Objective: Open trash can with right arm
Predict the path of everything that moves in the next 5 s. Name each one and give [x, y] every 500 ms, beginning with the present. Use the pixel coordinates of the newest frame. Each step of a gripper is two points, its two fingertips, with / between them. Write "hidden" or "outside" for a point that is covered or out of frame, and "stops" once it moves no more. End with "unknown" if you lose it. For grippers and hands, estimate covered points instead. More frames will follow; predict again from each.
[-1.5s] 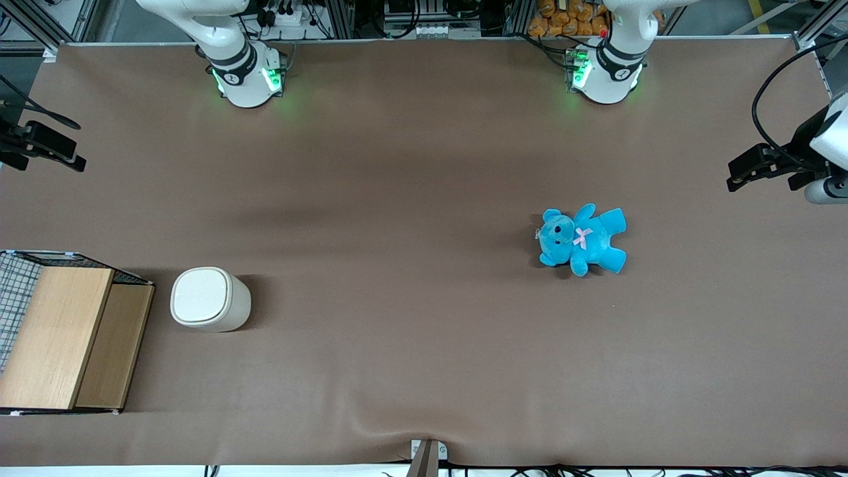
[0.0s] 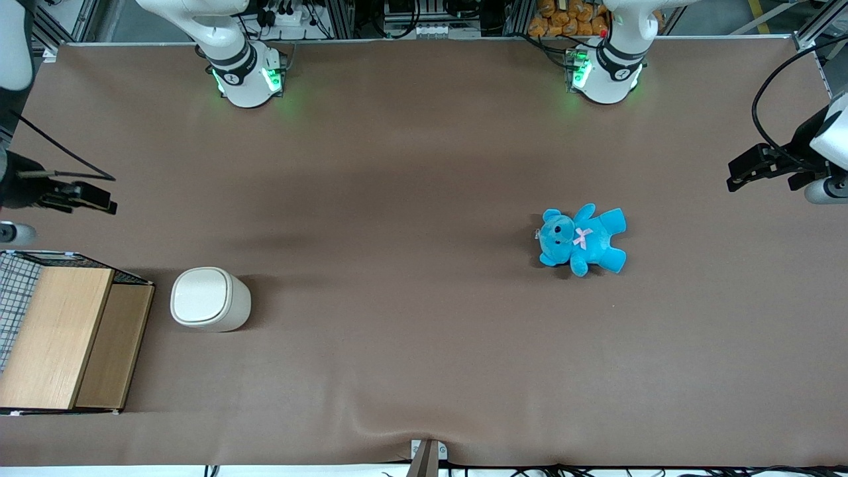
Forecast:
gripper: [74, 209]/[115, 209] [112, 251]/[125, 251] [149, 273]/[150, 273] [166, 285]/[166, 285] [174, 291]/[174, 291] [175, 294]/[176, 294] [178, 296]/[178, 296] [179, 297]/[179, 297] [177, 296]/[177, 296] [175, 284]/[176, 284] [197, 268]/[198, 268]

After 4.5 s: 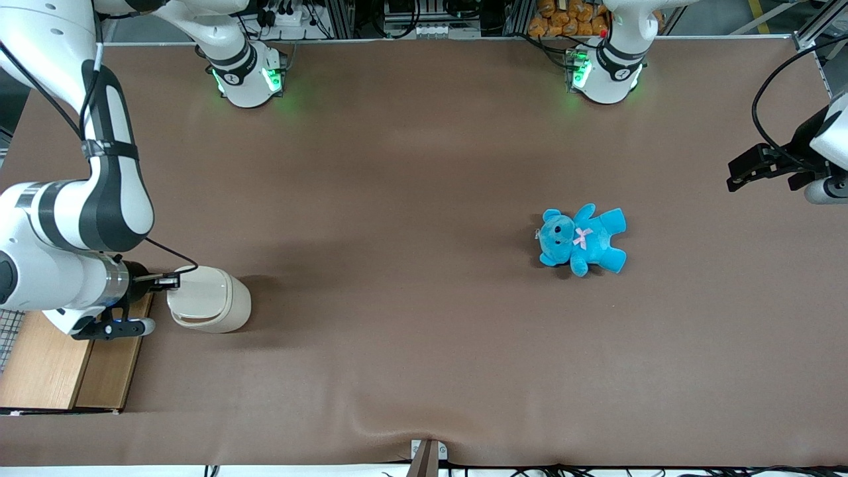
gripper: [175, 284]/[176, 284] [197, 268]/[198, 268] [160, 253]/[188, 253] [99, 219]/[150, 219] [55, 163]/[108, 164] [42, 160]/[96, 162] [33, 161]/[87, 162] stops

